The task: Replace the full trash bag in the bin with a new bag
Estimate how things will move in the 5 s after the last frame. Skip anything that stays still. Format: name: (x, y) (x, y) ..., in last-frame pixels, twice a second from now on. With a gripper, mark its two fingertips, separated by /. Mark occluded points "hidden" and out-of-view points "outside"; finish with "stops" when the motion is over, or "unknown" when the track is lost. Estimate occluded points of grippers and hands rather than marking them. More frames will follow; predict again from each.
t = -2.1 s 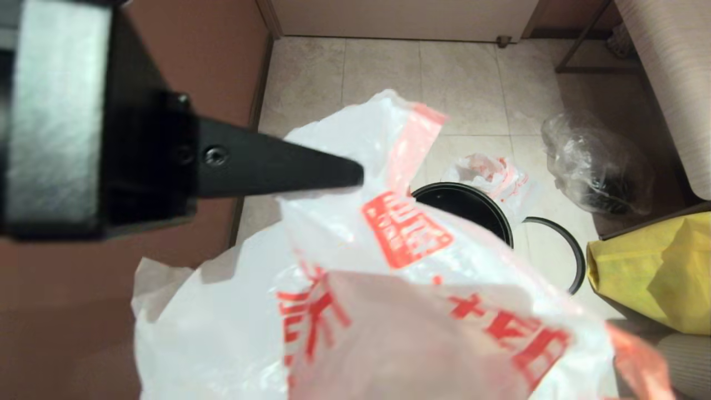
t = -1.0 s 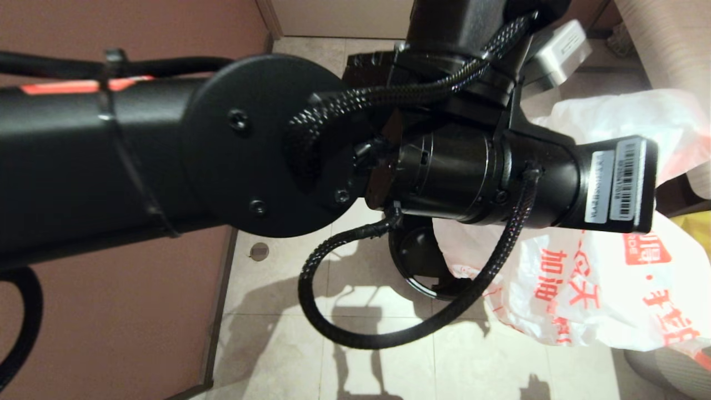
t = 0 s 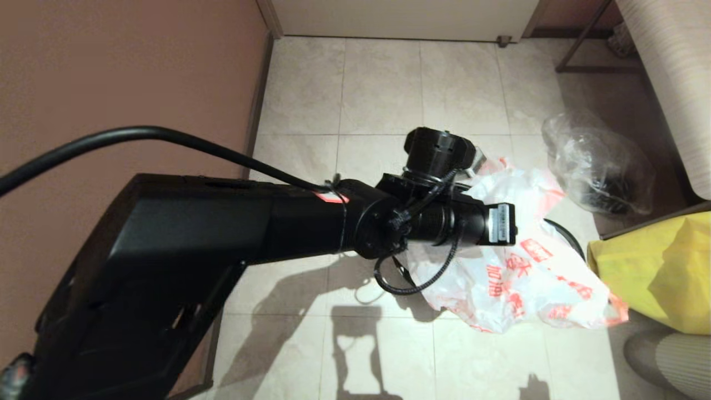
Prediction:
white plastic bag with red print: (511, 257) (505, 257) (489, 249) (487, 254) (483, 255) (486, 262) (483, 273) (475, 275) (463, 273) (446, 269) (433, 266)
black round trash bin: (450, 241) (450, 241) (450, 241) (450, 241) (450, 241) (450, 241) (450, 241) (450, 241) (441, 240) (423, 239) (410, 238)
robot's left gripper: (518, 235)/(519, 235) (503, 228)/(504, 228) (470, 224)/(471, 224) (449, 227)/(450, 227) (467, 226)/(468, 227) (474, 217)/(483, 220) (457, 200)/(504, 217) (415, 225)/(440, 234) (436, 221)/(437, 222) (412, 233)/(412, 233) (398, 240)/(398, 240)

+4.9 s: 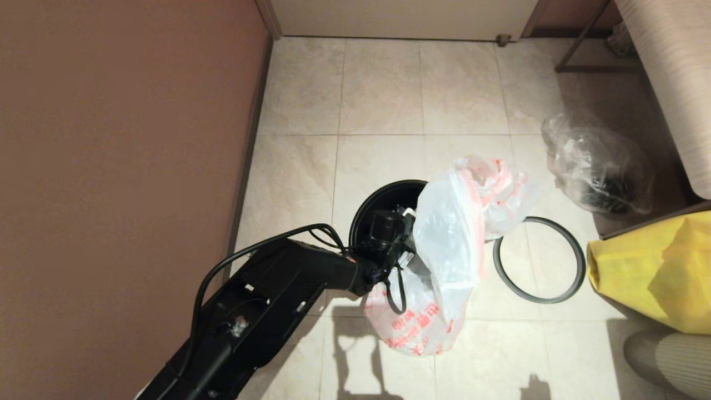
white plastic bag with red print: (431, 267) (446, 265) (460, 264) stops
black round trash bin: (408, 238) (423, 237) (438, 236) stops
robot's left gripper: (397, 238)/(397, 238) (417, 234)/(417, 234) (434, 227)/(435, 228) (411, 230)/(411, 231) (387, 217)/(388, 218) (375, 224)/(376, 224) (378, 230)/(379, 231) (373, 231)/(374, 232) (366, 241)/(367, 241) (369, 239)/(370, 240) (364, 243)/(365, 243)
robot's right gripper: outside outside outside outside outside outside (660, 310)/(661, 310) (521, 227)/(529, 227) (510, 223)/(529, 225) (500, 227)/(520, 230) (505, 230)/(508, 231)

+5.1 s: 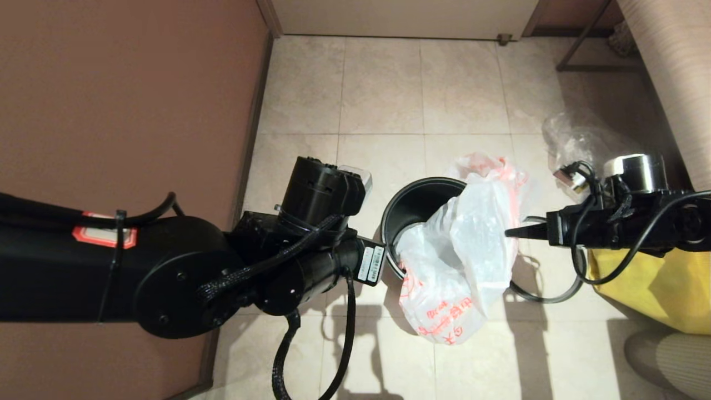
white plastic bag with red print: (459, 261) (454, 263) (448, 266) (443, 269) (442, 270) (449, 273) (451, 269) stops
robot's left gripper: (363, 242)/(364, 242) (350, 248)/(351, 248) (290, 289)/(292, 289) (270, 293)/(272, 293) (263, 309)/(264, 309) (258, 307)/(259, 308) (288, 334)/(289, 334) (311, 348)/(312, 348) (341, 297)/(343, 298) (378, 276)/(405, 296) (378, 253)/(408, 287)
robot's right gripper: (506, 233)/(506, 233) (481, 235)/(482, 235) (418, 230)/(419, 230) (375, 234)/(376, 234) (357, 232)/(369, 226) (376, 243)/(408, 236) (422, 253)/(464, 244) (466, 286)/(492, 279) (507, 280)/(508, 280) (544, 254)/(545, 254) (552, 226)/(553, 226)

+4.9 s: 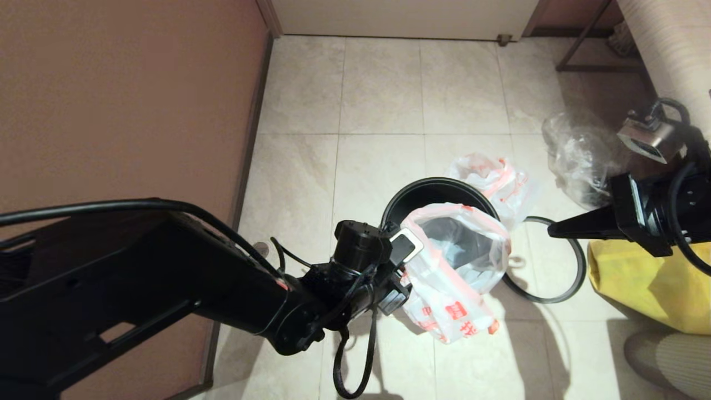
white plastic bag with red print: (451, 267) (451, 267) (451, 267) (451, 267) (451, 267) (453, 260) (460, 241) stops
robot's left gripper: (379, 252)/(408, 285) (385, 262)/(416, 303) (383, 282)/(422, 319) (381, 285)/(422, 316) (398, 290)/(420, 306) (413, 304)/(414, 305) (420, 253)/(420, 253) (412, 223)/(413, 223) (401, 219)/(409, 223) (397, 222)/(426, 239) (379, 215)/(424, 237)
robot's right gripper: (550, 228)/(551, 229) (576, 219)/(576, 220) (595, 207)/(595, 207) (597, 206)/(597, 207) (594, 207)/(595, 207) (598, 208)/(599, 209) (600, 209)/(601, 209) (600, 208)/(601, 209) (613, 205)/(614, 206) (633, 211)/(634, 212) (620, 245)/(620, 246)

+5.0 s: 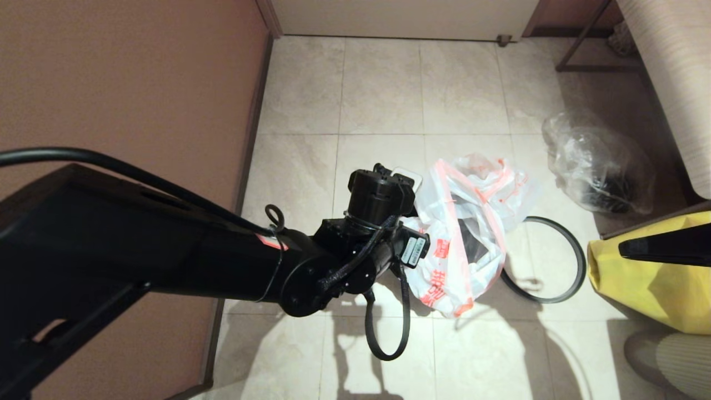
white plastic bag with red print: (458, 239) (456, 239) (455, 239) (454, 239) (452, 239) (451, 240) (446, 243) (431, 243) (423, 241) (427, 242) (431, 242)
robot's left gripper: (379, 215)/(424, 237) (404, 181)/(461, 200) (417, 212)/(462, 242) (432, 211)/(472, 243) (428, 220)/(464, 249) (434, 230)/(436, 231) (387, 229)/(387, 229) (344, 208)/(345, 208) (343, 203)/(344, 203) (353, 195)/(354, 195) (355, 198)/(356, 199)
robot's right gripper: (620, 245)/(620, 246) (629, 240)/(630, 241) (663, 219)/(664, 220) (670, 214)/(671, 215) (671, 216)/(672, 217) (670, 224)/(671, 225) (620, 246)/(620, 247) (523, 276)/(524, 277) (500, 295)/(501, 295) (478, 288)/(511, 288) (466, 251)/(496, 246)

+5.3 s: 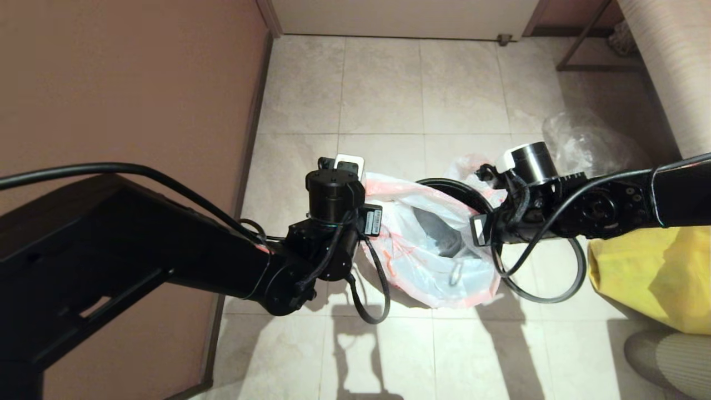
robot's left gripper: (355, 199)/(356, 199) (351, 199)/(352, 199) (348, 234)/(349, 234) (347, 256)/(348, 257) (344, 249)/(345, 249) (336, 252)/(337, 253) (342, 255)/(343, 255) (366, 258)/(367, 259) (358, 258)/(386, 260) (358, 257)/(384, 258) (366, 266)/(367, 266)
robot's right gripper: (480, 231)/(481, 231) (500, 200)/(501, 200) (509, 202)/(510, 202) (510, 196)/(511, 196) (497, 199)/(500, 199) (484, 215)/(517, 215) (514, 270)/(557, 271) (526, 282)/(528, 282) (520, 306)/(521, 306) (500, 335)/(501, 336) (484, 337)/(486, 337)

